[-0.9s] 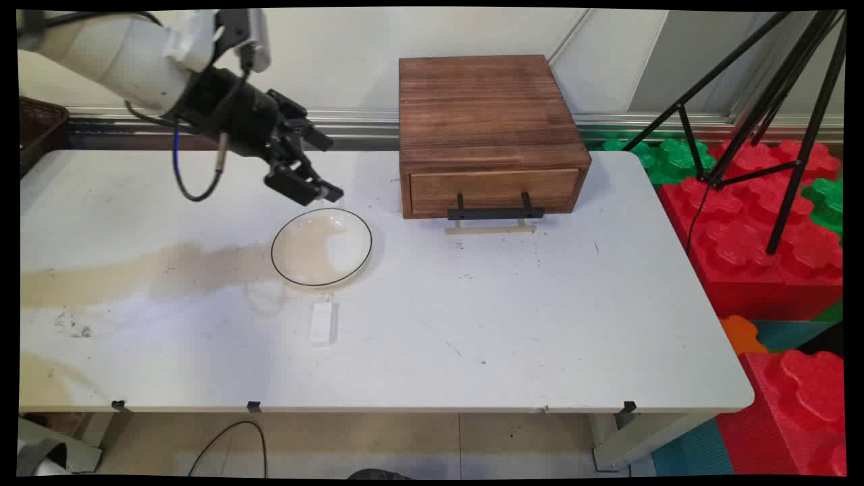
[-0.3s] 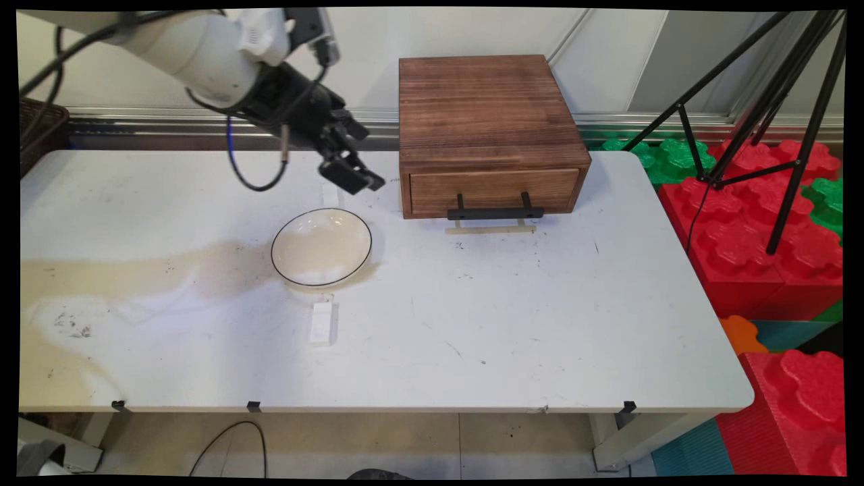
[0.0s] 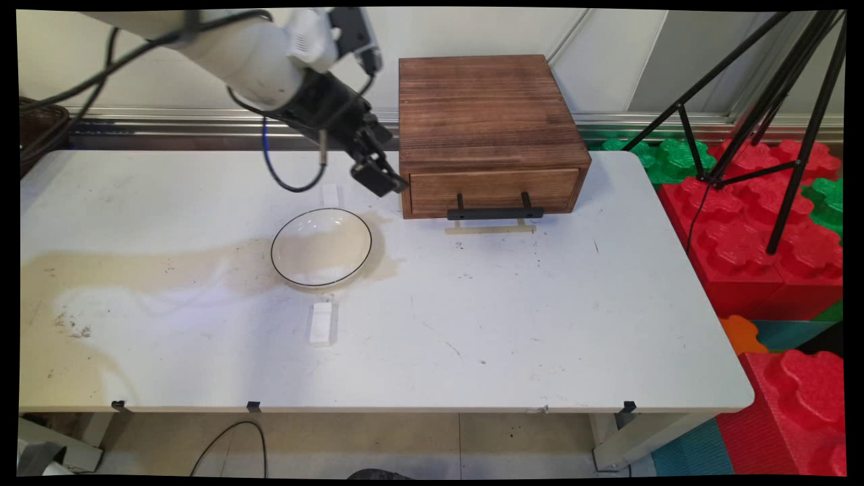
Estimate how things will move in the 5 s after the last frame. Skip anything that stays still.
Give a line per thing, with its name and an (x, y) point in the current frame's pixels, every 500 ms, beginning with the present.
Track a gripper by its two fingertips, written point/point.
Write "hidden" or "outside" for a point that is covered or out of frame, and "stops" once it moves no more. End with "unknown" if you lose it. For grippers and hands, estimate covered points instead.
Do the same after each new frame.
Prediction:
robot gripper: (404, 188)/(390, 139) (427, 206)/(415, 157) (452, 221)/(441, 173) (474, 226)/(464, 183) (482, 230)/(475, 188) (484, 237)/(478, 197) (486, 246)/(480, 205) (487, 256)/(481, 213) (482, 265)/(479, 221) (479, 277)/(477, 232) (479, 293)/(477, 245)

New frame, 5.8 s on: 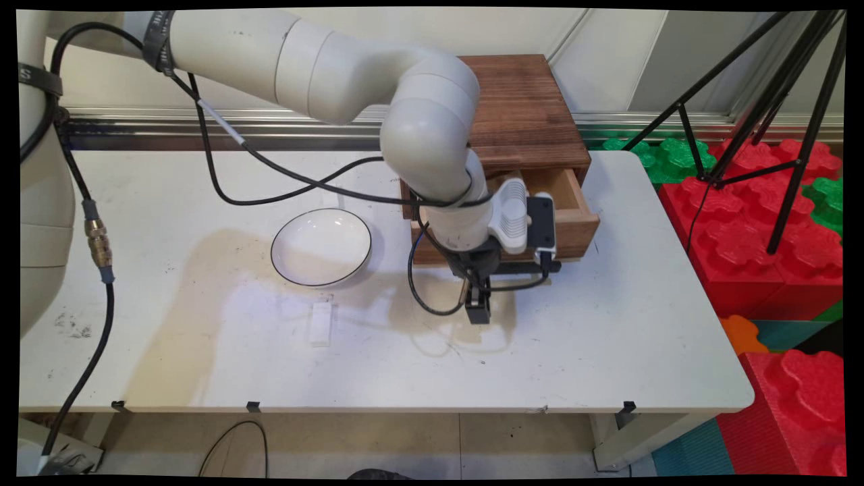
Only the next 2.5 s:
wooden drawer with black handle: (502, 216) (506, 226) (510, 236) (514, 245) (516, 252) (517, 256)
robot gripper: (479, 317)/(477, 266) (479, 340)/(477, 285) (479, 363)/(477, 305) (478, 385)/(477, 323) (477, 400)/(475, 336) (474, 412)/(474, 346)

